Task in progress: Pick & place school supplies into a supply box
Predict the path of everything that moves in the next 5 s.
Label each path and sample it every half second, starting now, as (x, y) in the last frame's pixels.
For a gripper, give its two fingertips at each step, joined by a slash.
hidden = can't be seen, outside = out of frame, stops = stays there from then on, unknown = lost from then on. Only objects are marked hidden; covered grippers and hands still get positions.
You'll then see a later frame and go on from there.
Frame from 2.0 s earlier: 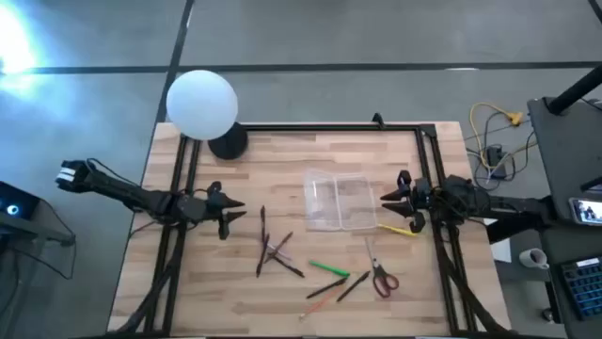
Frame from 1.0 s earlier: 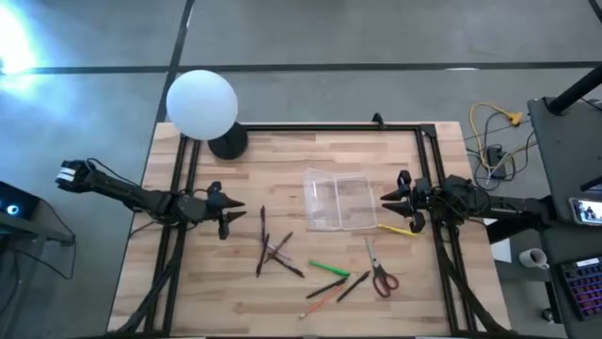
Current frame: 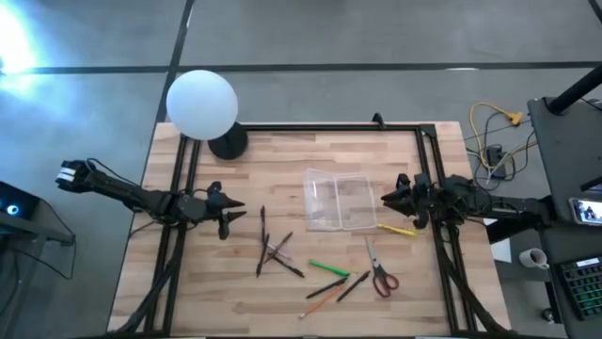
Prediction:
yellow mechanical pencil: (397, 230) (397, 230) (397, 230) (397, 230) (397, 230) (397, 230) (394, 231) (379, 235) (354, 225) (330, 205) (330, 204)
robot's right gripper: (383, 202)/(382, 198) (384, 182)/(382, 182) (388, 214)/(390, 213) (400, 224)/(403, 220) (397, 232)/(403, 223) (394, 232)/(400, 222) (396, 231)/(397, 228) (393, 243)/(394, 243) (343, 214)/(344, 214) (319, 203)/(322, 202) (323, 200)/(328, 197)

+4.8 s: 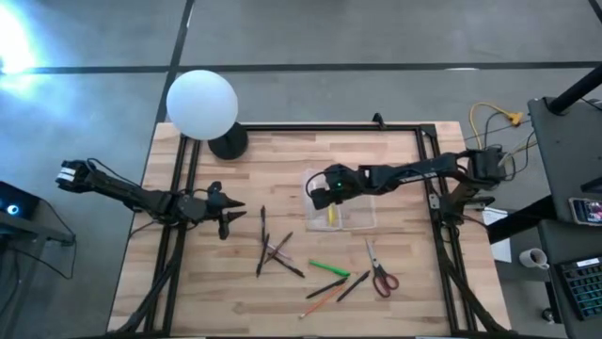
robot's right gripper: (315, 200)/(319, 199) (356, 211)/(361, 207) (376, 248)/(385, 242) (386, 284)/(397, 276) (378, 292)/(388, 285) (384, 287)/(393, 282) (377, 289)/(389, 282) (382, 283)/(394, 278) (382, 285)/(390, 282) (384, 282)/(394, 280) (385, 281)/(391, 280)

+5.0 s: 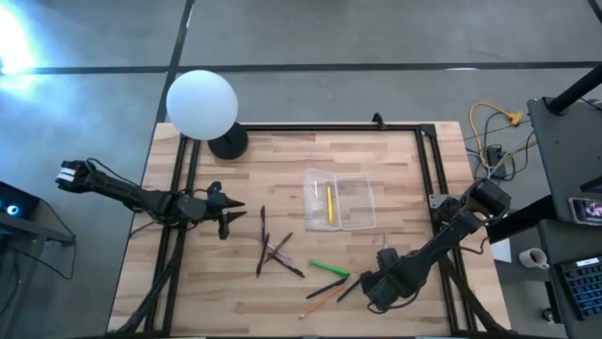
red-handled scissors: (386, 266) (383, 270) (366, 245) (340, 205) (326, 195) (322, 201) (322, 204) hidden hidden hidden hidden
robot's right gripper: (385, 281)/(391, 280) (383, 282)/(386, 281) (365, 264)/(368, 263) (330, 216)/(332, 215) (323, 214)/(325, 213) (319, 220)/(321, 219) (335, 219)/(336, 216) (332, 205)/(333, 202) (340, 211)/(341, 208) (341, 212)/(341, 209) (339, 206)/(340, 203)

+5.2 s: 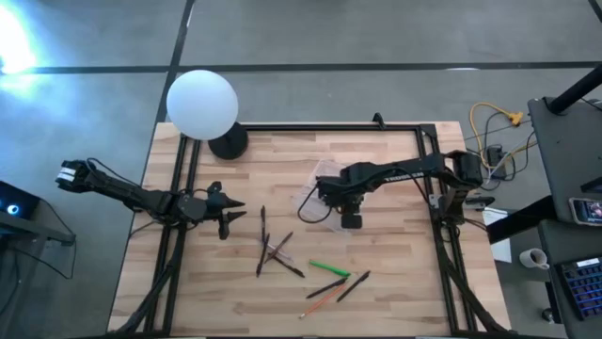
black pen: (354, 286) (354, 286) (354, 286) (354, 286) (354, 286) (354, 286) (354, 286) (354, 286) (354, 286) (350, 277) (347, 264)
black pen: (326, 288) (326, 288) (326, 288) (326, 288) (326, 288) (326, 288) (326, 288) (326, 288) (326, 288) (320, 281) (317, 277)
orange pencil: (322, 301) (322, 301) (322, 301) (322, 301) (322, 301) (322, 301) (322, 301) (322, 301) (322, 301) (316, 289) (314, 285)
robot's right gripper: (347, 207)/(347, 204) (343, 212)/(343, 209) (339, 222)/(339, 217) (332, 219)/(334, 208) (350, 230)/(347, 218) (369, 247)/(364, 235) (366, 272)/(359, 261) (365, 279)/(359, 267) (364, 283)/(358, 271) (361, 275)/(360, 272) (359, 275)/(359, 275)

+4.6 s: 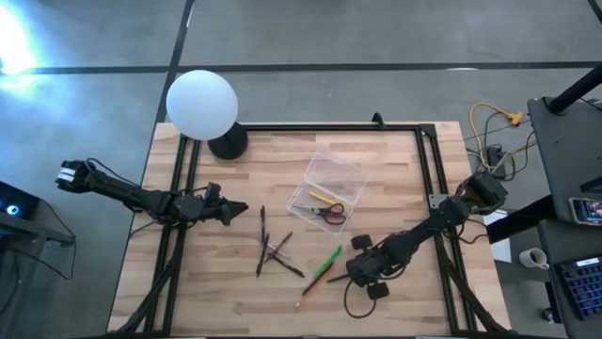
black pen: (349, 275) (347, 261) (345, 248) (333, 229) (320, 209) (317, 206) stops
robot's left gripper: (246, 205)/(248, 206) (246, 205)/(248, 207) (246, 205)/(248, 207) (246, 205)/(248, 207) (246, 205)/(248, 207) (246, 205)/(248, 207) (247, 205)/(249, 206) (248, 205)/(250, 205) (247, 208)/(252, 209) (263, 224)/(273, 226) (260, 228)/(265, 228)
robot's right gripper: (361, 275)/(360, 273) (360, 274)/(360, 273) (354, 255)/(354, 254) (335, 220)/(336, 219) (326, 212)/(328, 210) (321, 204)/(327, 197) (320, 203)/(326, 196) (320, 201)/(326, 194) (321, 196)/(327, 188) (323, 196)/(329, 188) (325, 194)/(330, 185)

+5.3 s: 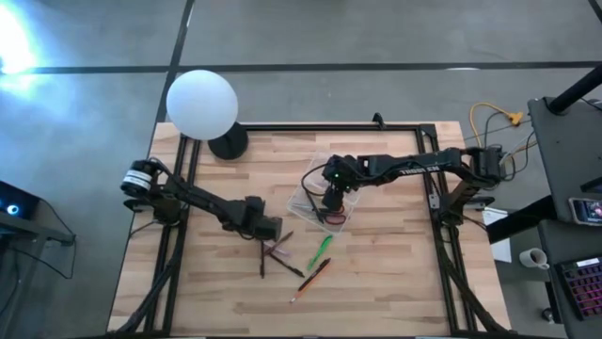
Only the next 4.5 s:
black pen: (262, 222) (287, 205) (308, 192) (308, 197) (309, 202) stops
robot's left gripper: (259, 223)/(261, 223) (287, 207)/(288, 208) (305, 195)/(305, 196) (306, 202)/(306, 206) (281, 204)/(286, 210) (265, 236)/(271, 238) (262, 248)/(268, 248) (260, 248)/(264, 249) (266, 242)/(267, 242) (297, 195)/(297, 197)
robot's right gripper: (326, 191)/(331, 182) (335, 166)/(341, 157) (356, 147)/(364, 139) (361, 154)/(369, 146) stops

